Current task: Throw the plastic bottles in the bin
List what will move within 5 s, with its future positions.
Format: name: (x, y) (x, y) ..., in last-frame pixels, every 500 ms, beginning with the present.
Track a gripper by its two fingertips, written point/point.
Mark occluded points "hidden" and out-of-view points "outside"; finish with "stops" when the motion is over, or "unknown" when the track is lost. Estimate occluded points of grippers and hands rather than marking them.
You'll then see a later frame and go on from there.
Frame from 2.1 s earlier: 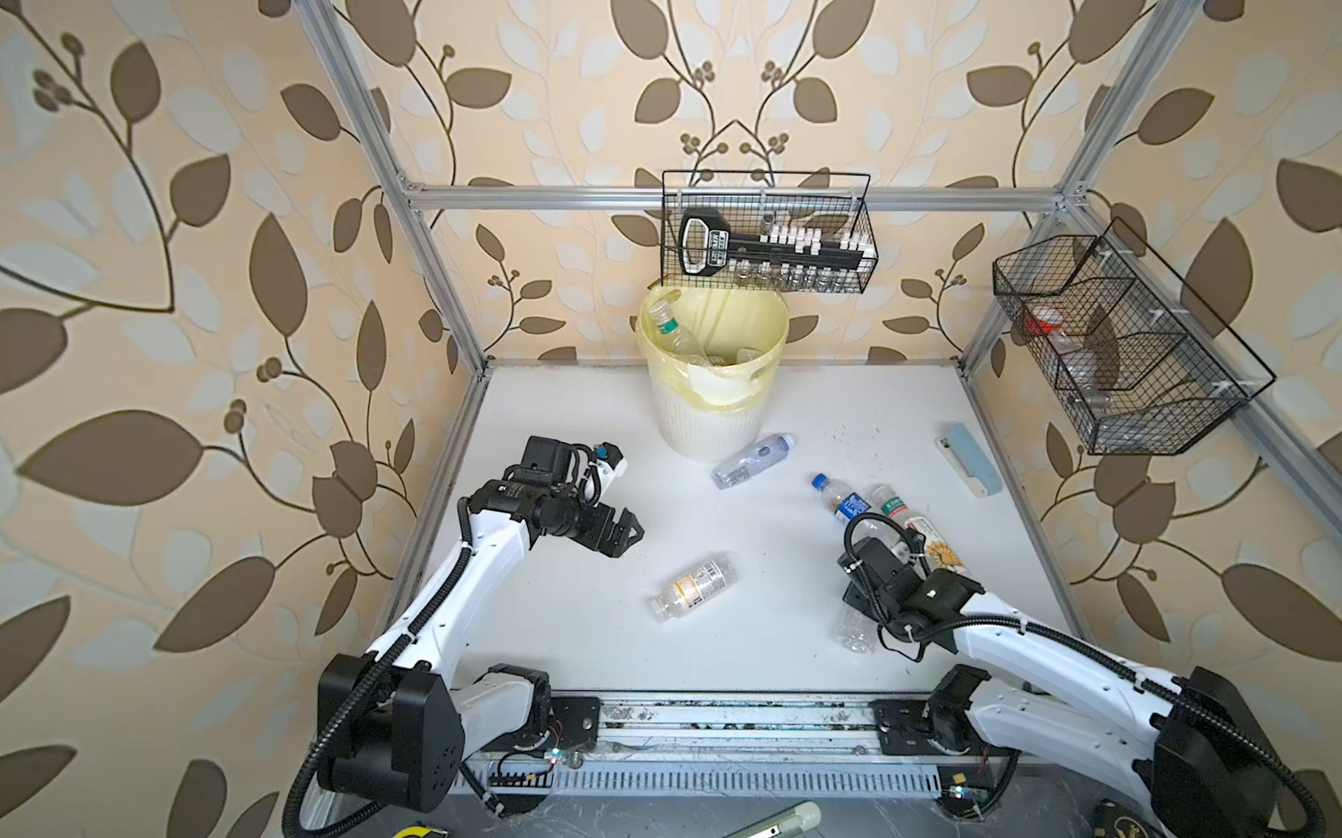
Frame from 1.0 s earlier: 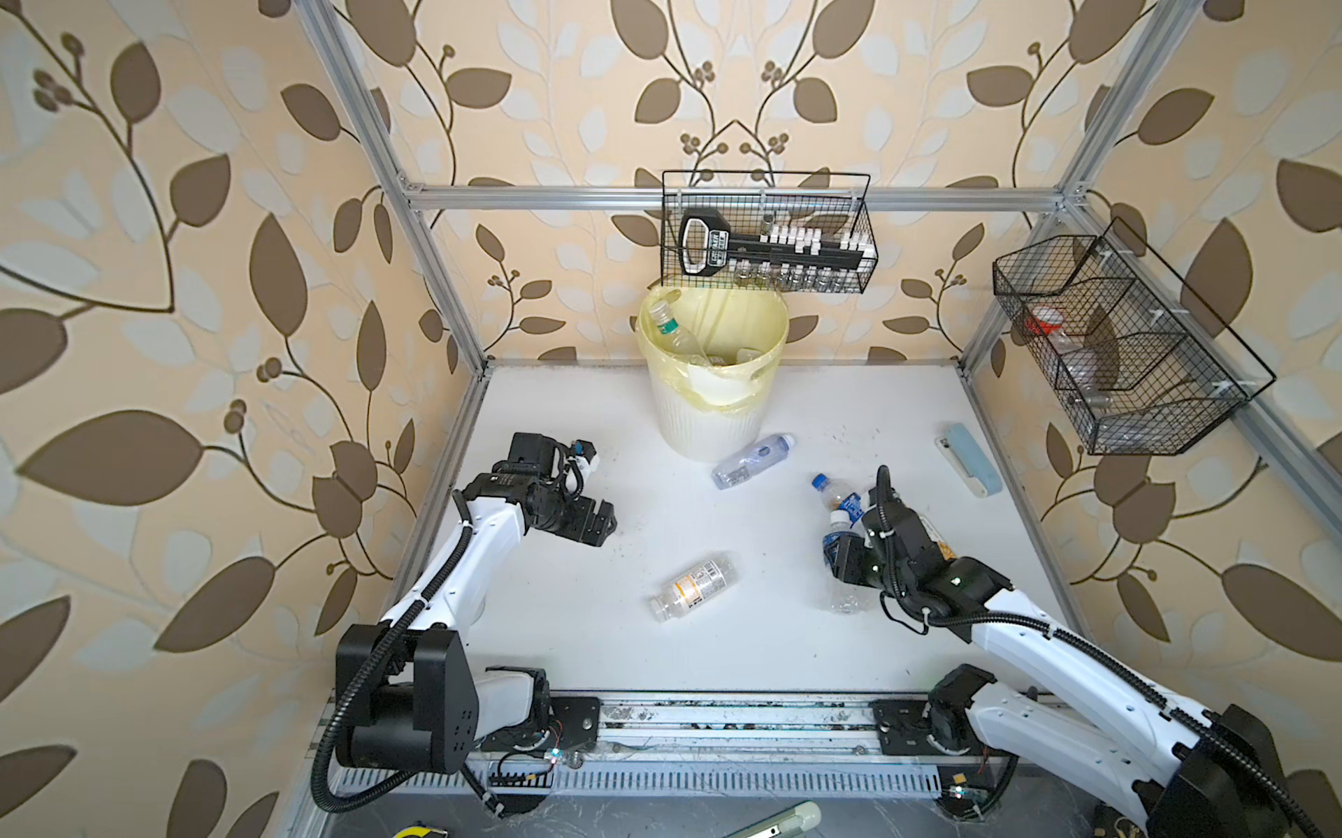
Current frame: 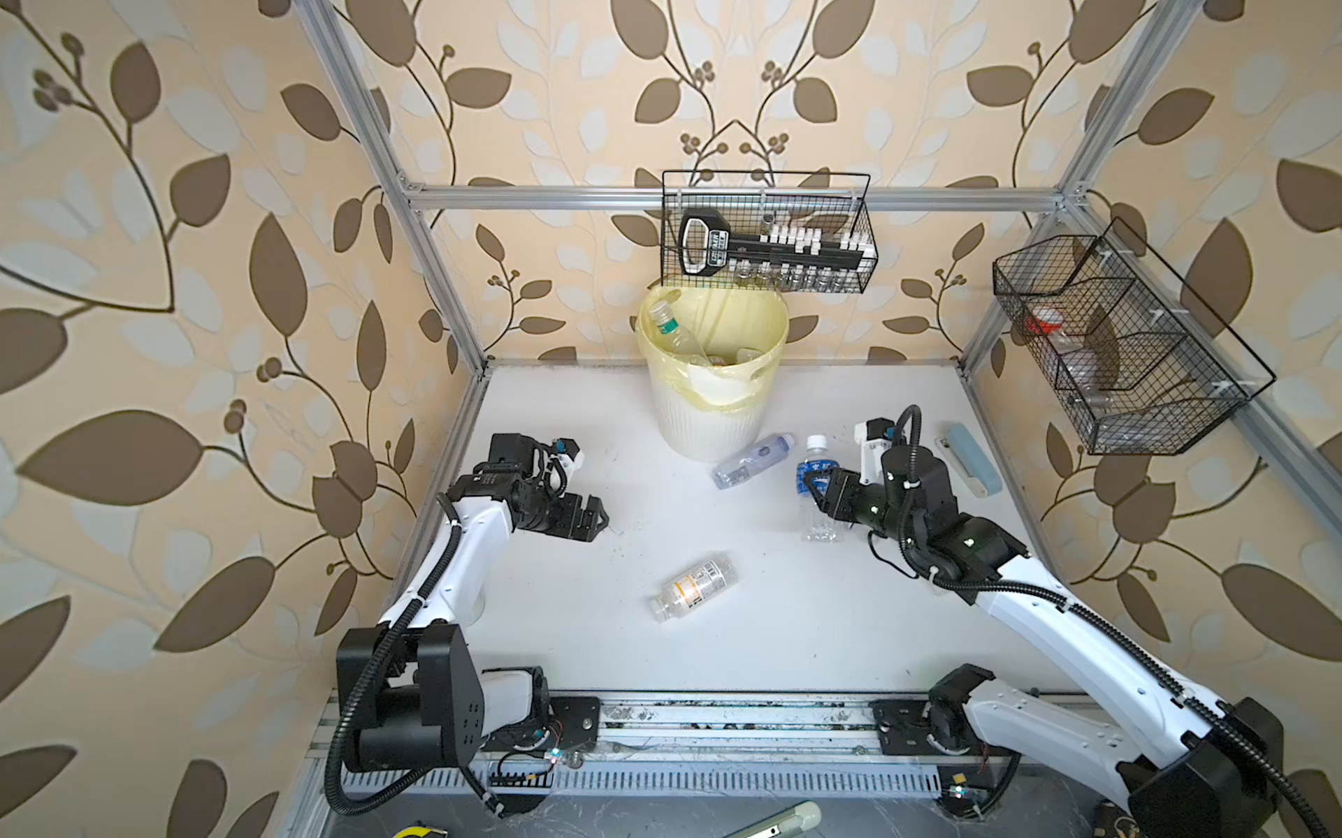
white-capped bottle with blue label: (818, 488) (843, 450) (791, 413) (740, 376) (709, 354) stops
robot's left gripper: (559, 514)/(605, 522) (557, 511)/(604, 520) (558, 514)/(604, 523) (557, 510)/(605, 520) (559, 508)/(606, 519) (563, 508)/(609, 519) (573, 514)/(616, 525) (614, 527)/(652, 556) (648, 537)/(682, 579) (679, 559)/(705, 609) (676, 573)/(701, 623)
robot's right gripper: (806, 477)/(827, 481) (833, 440)/(852, 444) (796, 392)/(816, 394) (726, 260)/(776, 270) (818, 348)/(870, 354) (828, 449)/(878, 457) (824, 480)/(872, 492) (815, 490)/(862, 503) (827, 488)/(874, 503) stops

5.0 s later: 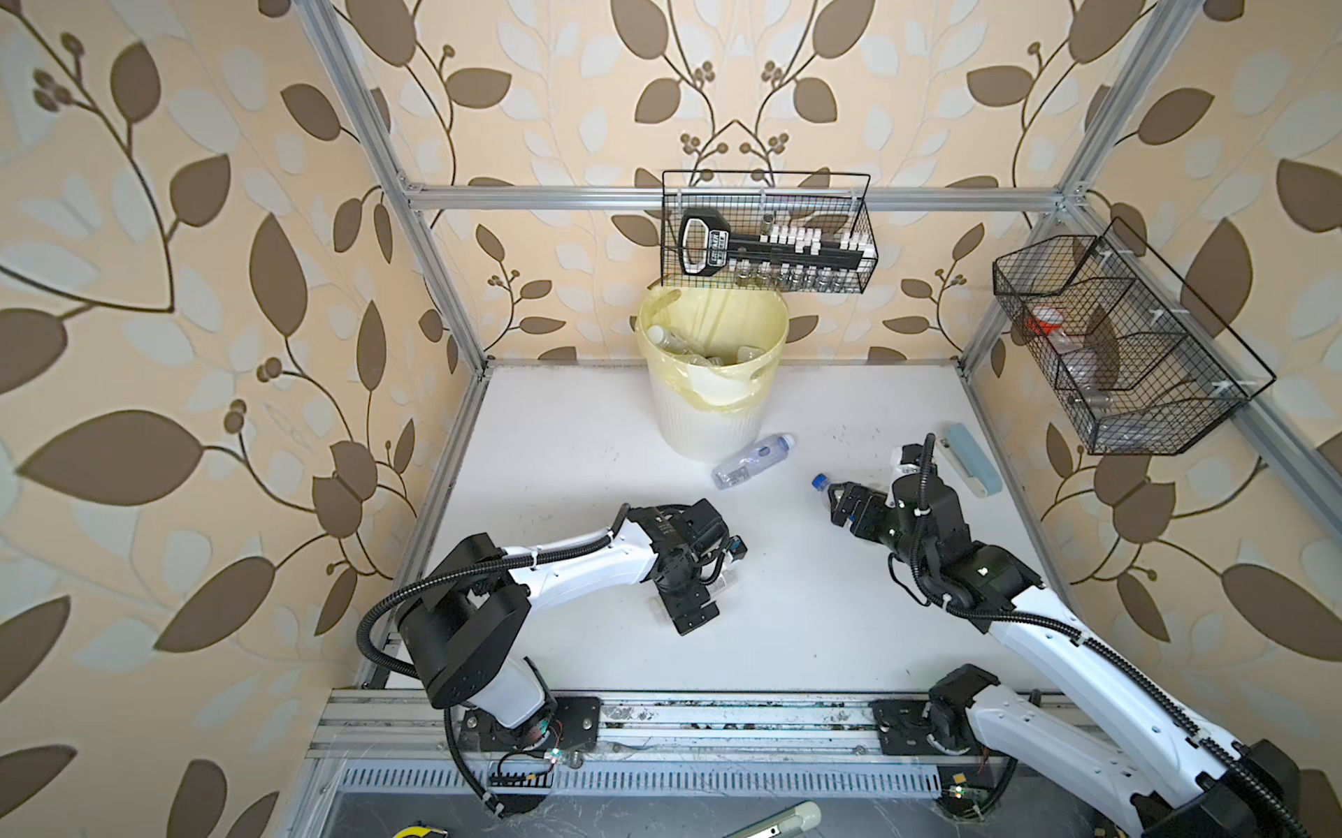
clear bottle with white and orange label: (694, 587) (694, 587) (692, 579) (689, 523) (680, 480) (659, 458) (618, 438) (592, 430) (634, 339) (701, 334) (721, 350)
robot's left gripper: (676, 573)/(701, 623) (680, 575)/(700, 615) (679, 577)/(695, 607) (669, 523)/(690, 547) (671, 482)/(695, 505) (646, 463)/(673, 483) (605, 442)/(636, 458) (580, 438)/(612, 450) (610, 331)/(644, 336) (654, 275)/(706, 280) (600, 270)/(664, 283)

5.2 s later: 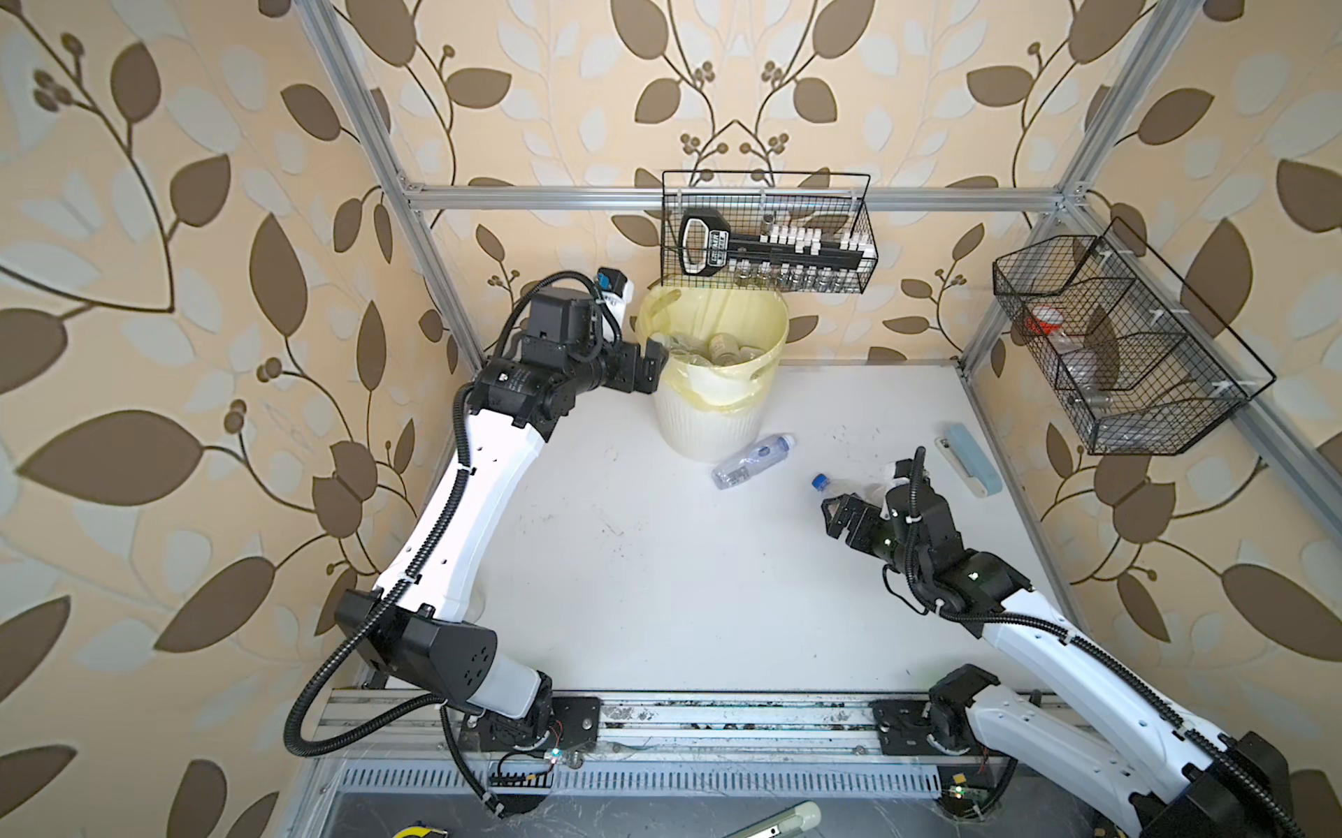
square tea bottle with green neck band: (923, 541) (923, 541) (923, 541) (921, 541) (918, 541) (913, 542) (909, 543) (908, 544) (910, 541) (914, 527) (918, 507)
robot's left gripper: (608, 340)/(665, 354) (601, 408)/(653, 429) (598, 475)/(646, 497) (591, 483)/(638, 501) (588, 485)/(635, 502) (586, 485)/(634, 501) (583, 485)/(631, 500) (578, 487)/(625, 499) stops
robot's right gripper: (825, 504)/(871, 523) (831, 503)/(880, 522) (861, 497)/(915, 517) (921, 515)/(970, 551) (914, 522)/(961, 556) (900, 528)/(947, 559) (892, 536)/(936, 564) (882, 547)/(918, 567) (888, 549)/(914, 563) (891, 549)/(917, 563) (894, 535)/(920, 548)

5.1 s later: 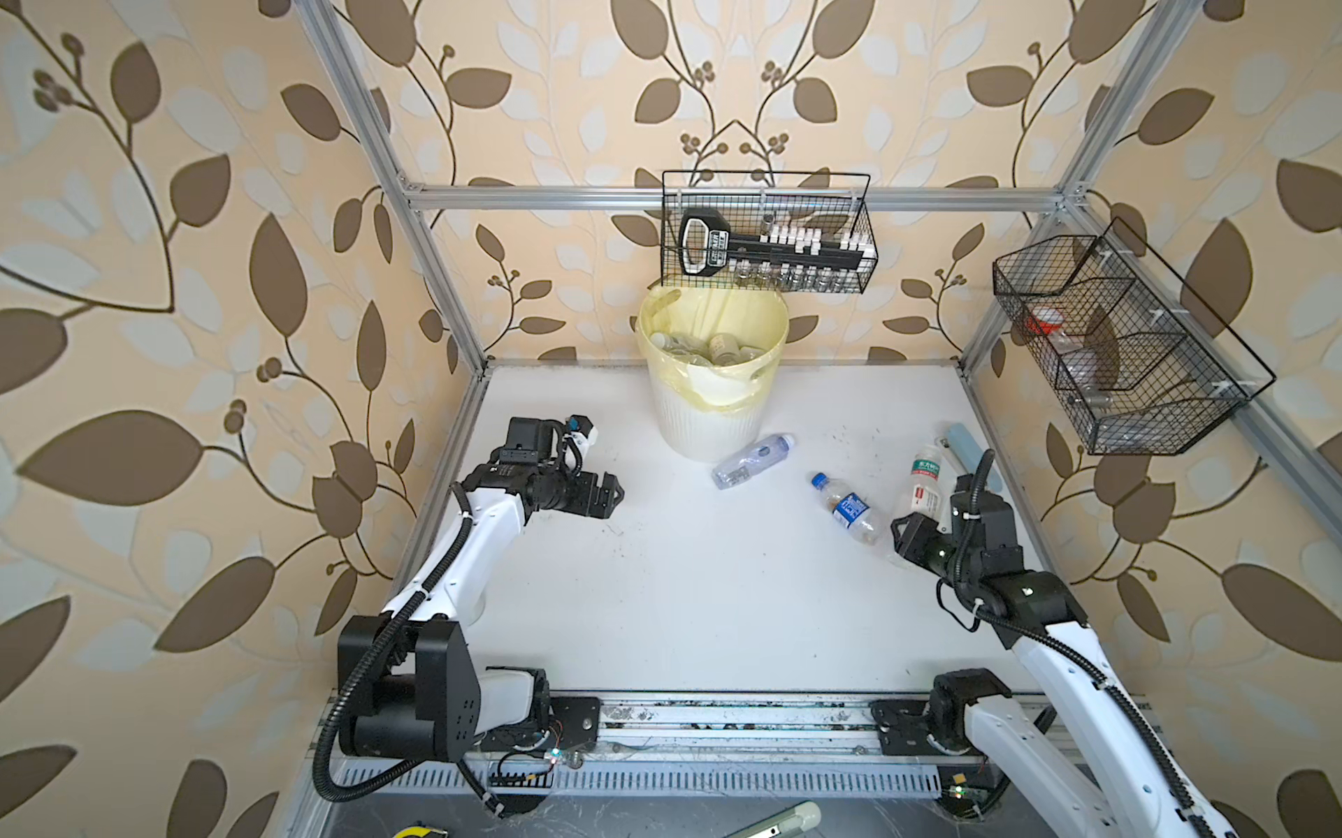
square tea bottle with green neck band: (918, 503) (885, 448) (852, 398) (845, 371) (802, 321) (739, 315) (711, 328) stops
robot's right gripper: (894, 525)/(919, 537) (861, 474)/(884, 481) (830, 424)/(851, 428) (826, 401)/(848, 404) (806, 405)/(830, 407) (711, 291)/(768, 290) (822, 338)/(883, 342) (846, 416)/(901, 429) (853, 451)/(906, 467) (858, 477)/(910, 495) (850, 493)/(901, 508)

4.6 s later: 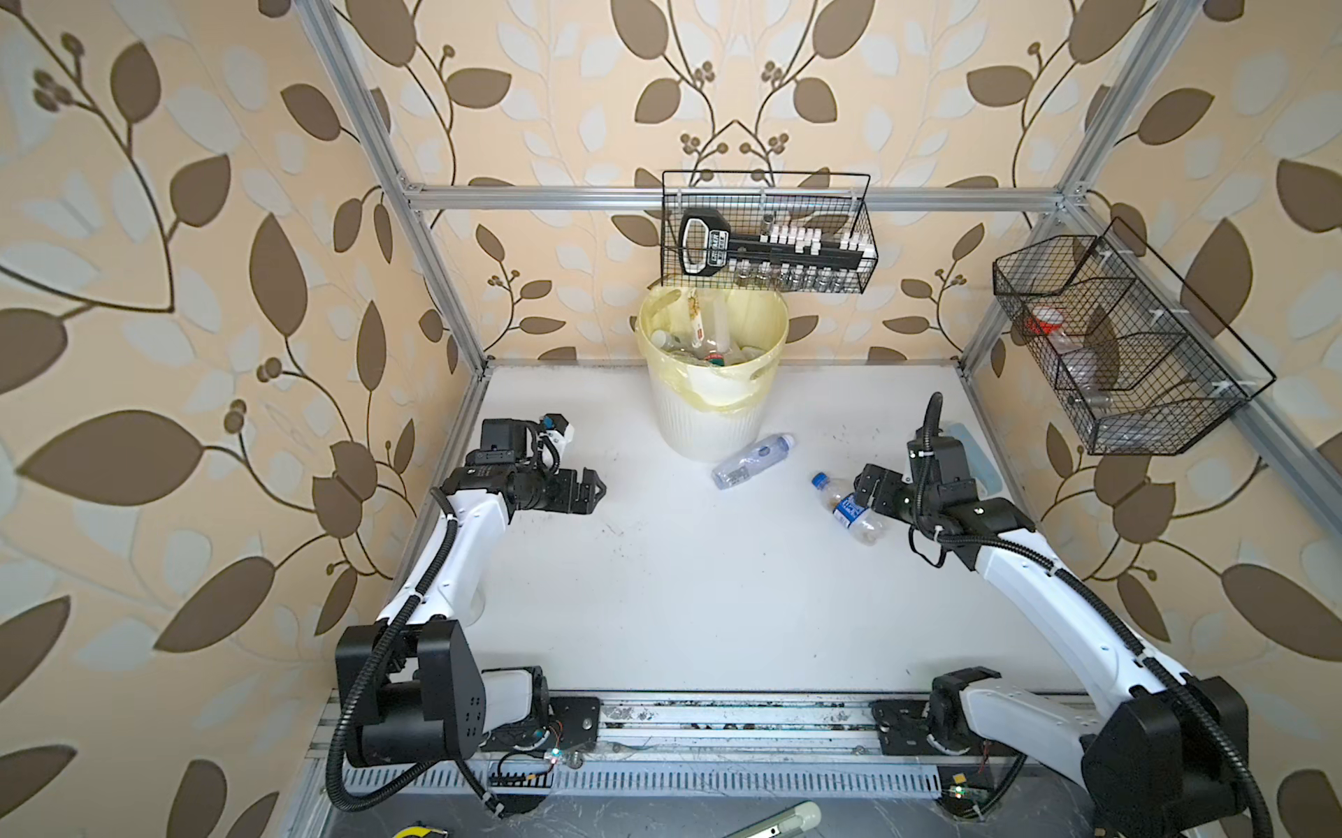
blue-capped bottle with blue label: (851, 507) (851, 507) (851, 507) (848, 507) (845, 504) (844, 498) (843, 472) (844, 435) (835, 413) (810, 410) (753, 368)
robot's right gripper: (857, 481)/(909, 499) (847, 495)/(899, 509) (841, 507)/(891, 518) (841, 516)/(882, 523) (837, 517)/(867, 521) (834, 516)/(862, 520) (831, 495)/(856, 501) (833, 447)/(857, 452) (831, 433)/(855, 438) (812, 450)/(835, 453) (739, 316)/(773, 320)

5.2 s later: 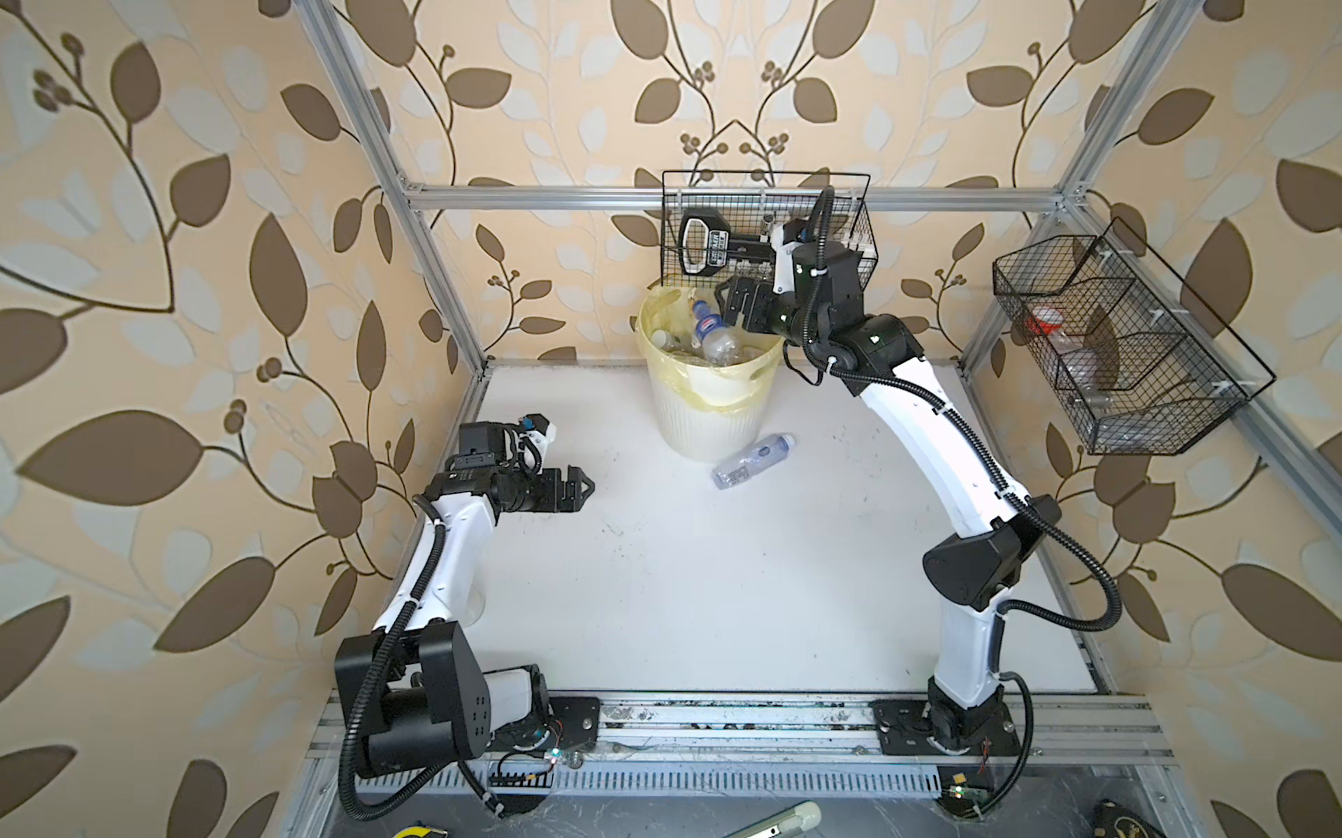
robot's left gripper: (545, 487)/(591, 487) (550, 487)/(595, 487) (590, 485)/(633, 499) (632, 483)/(673, 505) (678, 486)/(718, 515) (697, 475)/(735, 505) (716, 467)/(751, 501) (726, 467)/(757, 498) (731, 477)/(753, 499) stops
robot's right gripper: (718, 288)/(770, 296) (784, 357)/(840, 362) (829, 448)/(880, 458) (843, 484)/(894, 497) (850, 485)/(900, 500) (859, 482)/(908, 499) (863, 477)/(912, 495) (861, 475)/(910, 492) (860, 476)/(908, 493) stops

